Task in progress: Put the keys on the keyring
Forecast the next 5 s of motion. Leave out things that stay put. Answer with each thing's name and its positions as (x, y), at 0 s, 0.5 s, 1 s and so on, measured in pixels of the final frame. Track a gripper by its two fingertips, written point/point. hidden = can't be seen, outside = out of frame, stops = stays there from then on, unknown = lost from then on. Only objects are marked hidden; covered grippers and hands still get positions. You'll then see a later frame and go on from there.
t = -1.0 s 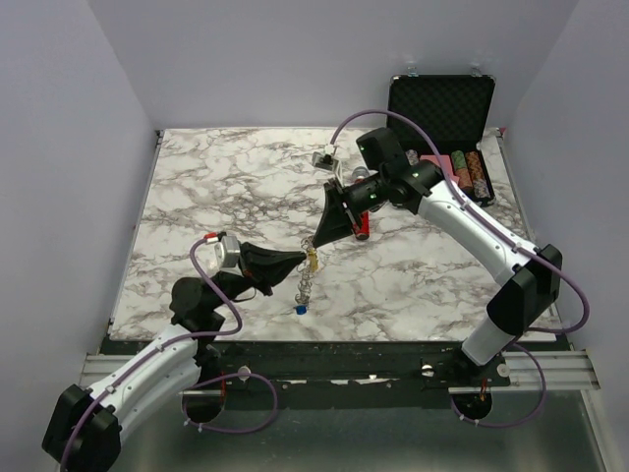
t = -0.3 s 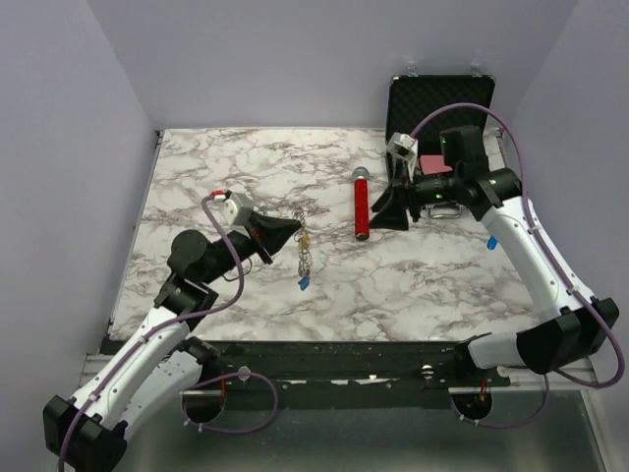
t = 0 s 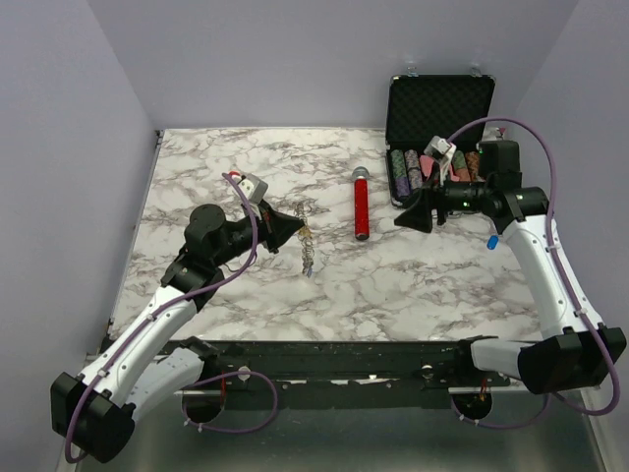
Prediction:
large metal keyring with tagged keys: (305, 239) (300, 255) (290, 262) (311, 269) (339, 272) (405, 263) (426, 266) (423, 262) (415, 267) stops
robot's left gripper: (303, 220)/(303, 220) (297, 229)/(297, 229) (287, 235)/(287, 235) (306, 242)/(306, 242) (340, 249)/(340, 249) (424, 231)/(424, 231) (425, 252)/(425, 252) (404, 261)/(404, 261) (373, 260)/(389, 270) (244, 212)/(273, 218) (209, 231)/(243, 239)
robot's right gripper: (395, 220)/(404, 204) (412, 209)/(425, 196) (412, 210)/(425, 197) (414, 209)/(426, 196) (416, 207)/(429, 195) (443, 177)/(463, 173) (444, 176)/(465, 173) (442, 179)/(463, 175) (441, 184)/(461, 178) (438, 189)/(461, 181) (441, 180)/(466, 172)

